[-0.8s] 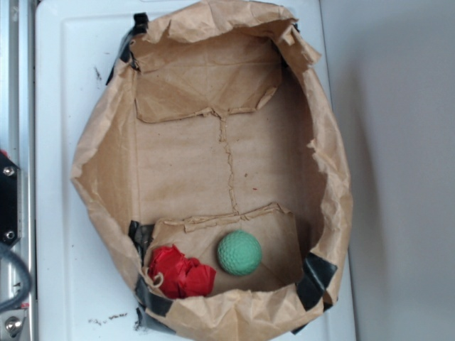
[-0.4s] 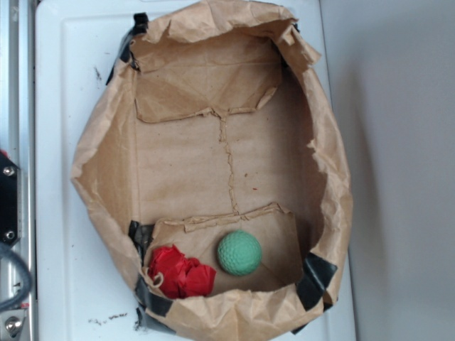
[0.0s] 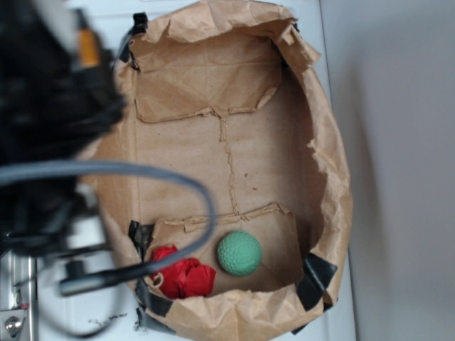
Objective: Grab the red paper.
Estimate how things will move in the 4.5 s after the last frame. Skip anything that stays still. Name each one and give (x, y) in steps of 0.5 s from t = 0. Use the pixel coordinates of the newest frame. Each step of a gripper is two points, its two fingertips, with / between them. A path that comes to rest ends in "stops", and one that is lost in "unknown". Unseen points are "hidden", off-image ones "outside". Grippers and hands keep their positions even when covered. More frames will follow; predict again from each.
black robot gripper: (84, 245)/(89, 156) (204, 217)/(206, 133) (237, 210)/(236, 128) (250, 207)/(248, 128) (229, 234)/(232, 157) (201, 270)/(209, 194) (183, 296)/(196, 221) (183, 305)/(196, 233) (187, 295)/(197, 244) (186, 287)/(193, 254)

